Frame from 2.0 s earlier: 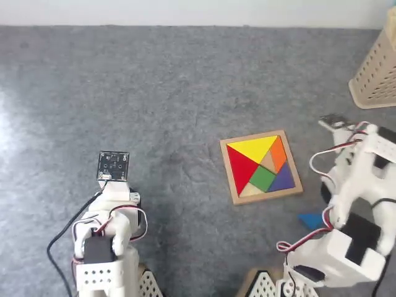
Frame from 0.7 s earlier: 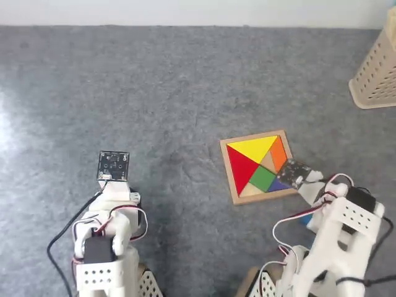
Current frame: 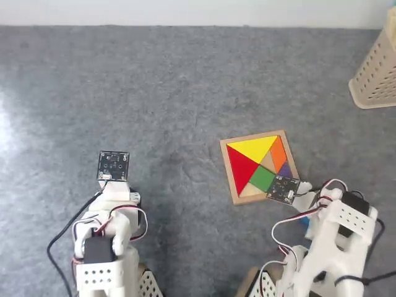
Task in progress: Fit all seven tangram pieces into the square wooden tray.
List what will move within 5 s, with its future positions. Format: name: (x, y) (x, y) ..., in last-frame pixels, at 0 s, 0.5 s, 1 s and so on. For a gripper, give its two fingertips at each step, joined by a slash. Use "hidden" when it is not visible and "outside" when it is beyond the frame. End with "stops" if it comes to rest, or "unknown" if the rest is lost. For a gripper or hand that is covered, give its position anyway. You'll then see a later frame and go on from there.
blue tangram triangle: (313, 221) (313, 221) (311, 221) (308, 223) (307, 224) hidden hidden hidden (350, 184) hidden hidden
right gripper: (311, 231)/(318, 211) (309, 230)/(315, 211) (308, 230)/(313, 213) (308, 230)/(314, 215) (307, 231)/(312, 216) (313, 224)/(321, 211) (330, 209)/(341, 200) (350, 192)/(363, 188) (348, 185)/(362, 181) (349, 180)/(362, 180) (349, 178)/(363, 180)

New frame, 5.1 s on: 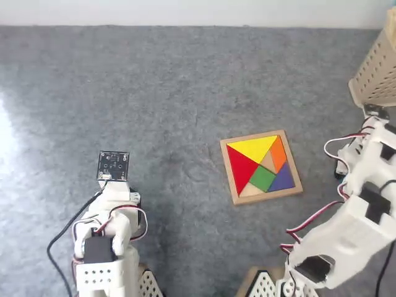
right gripper: (349, 178)/(363, 180) (297, 175)/(307, 169) (254, 175)/(260, 163) (248, 185)/(248, 172) (246, 190)/(244, 176) (247, 192)/(245, 179) (248, 192)/(246, 179) (249, 191)/(247, 178) (251, 186)/(255, 175) (251, 184)/(258, 176) (256, 181)/(262, 175)

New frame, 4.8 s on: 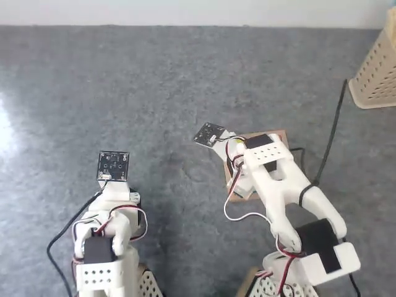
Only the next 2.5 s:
right gripper: (249, 187)/(254, 180) (267, 171)/(274, 167) (287, 171)/(294, 169) (289, 182)/(296, 181) (291, 189)/(297, 188) (291, 193)/(298, 192)

